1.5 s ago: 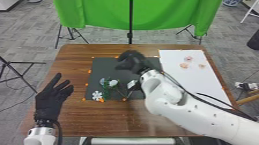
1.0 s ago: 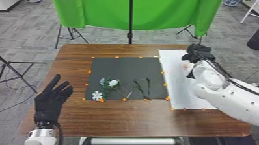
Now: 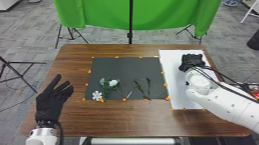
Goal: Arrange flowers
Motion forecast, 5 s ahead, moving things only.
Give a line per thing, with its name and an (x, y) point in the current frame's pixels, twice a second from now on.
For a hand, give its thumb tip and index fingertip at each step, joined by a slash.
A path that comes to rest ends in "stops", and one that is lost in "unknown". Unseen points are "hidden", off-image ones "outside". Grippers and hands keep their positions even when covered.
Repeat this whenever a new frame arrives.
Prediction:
right hand: (180, 68)/(183, 64) (156, 72)/(157, 67) (132, 75)/(131, 70) (125, 82)/(124, 77) (124, 85)/(124, 78) (132, 74)/(134, 65) (165, 55)/(169, 47) (190, 59)/(195, 52) (200, 66)/(205, 60) (199, 68)/(202, 64) (186, 68)/(188, 64)

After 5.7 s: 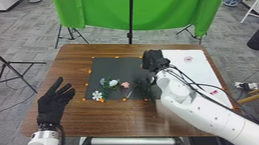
small cream flower head: (143, 66) hidden (141, 83) stops
light pink flower head: (189, 59) (189, 59) (189, 59) (189, 59) (189, 59) (189, 59) hidden hidden hidden (163, 71) (152, 83)
right hand: (144, 67)/(144, 62) (140, 78)/(141, 73) (140, 78)/(142, 72) (175, 57)/(181, 51) (187, 60)/(193, 53) (189, 63)/(194, 57) (186, 62)/(191, 57) (186, 64)/(188, 59) (178, 65)/(180, 60) (163, 73)/(165, 68) (155, 84)/(157, 78)

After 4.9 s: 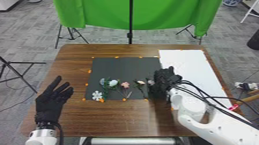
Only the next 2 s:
right hand: (153, 85)/(155, 79) (159, 81)/(163, 70) (175, 67)/(172, 52) (166, 77)/(170, 61) (167, 78)/(173, 62)

